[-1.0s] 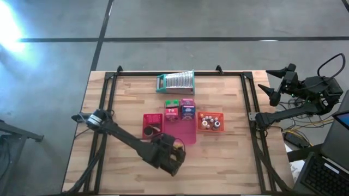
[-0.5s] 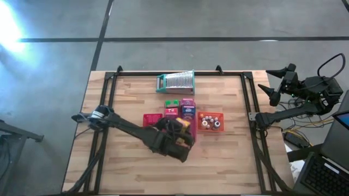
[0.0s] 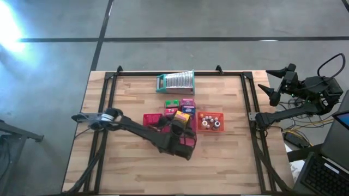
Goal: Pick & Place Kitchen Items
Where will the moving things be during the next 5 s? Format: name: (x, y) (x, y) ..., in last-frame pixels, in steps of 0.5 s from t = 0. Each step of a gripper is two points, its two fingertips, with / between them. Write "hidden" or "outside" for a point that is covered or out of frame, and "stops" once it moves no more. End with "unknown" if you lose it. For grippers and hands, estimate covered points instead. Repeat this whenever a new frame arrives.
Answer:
robot's left gripper: (177, 110)/(189, 116) (176, 111)/(188, 116) (174, 112)/(186, 117) (173, 112)/(187, 117) (174, 112)/(188, 118) (172, 112)/(186, 120) (157, 108)/(169, 120) (166, 107)/(170, 124) (149, 99)/(153, 115) (142, 103)/(145, 118) (135, 109)/(134, 125)

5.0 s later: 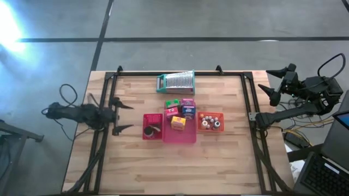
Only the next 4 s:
robot's right gripper: (257, 85)/(264, 72) (257, 85)/(264, 72) (257, 85)/(264, 72) (257, 85)/(264, 72) (248, 84)/(254, 73) (232, 108)/(233, 95) (226, 113)/(226, 100) (222, 120)/(220, 107) unknown

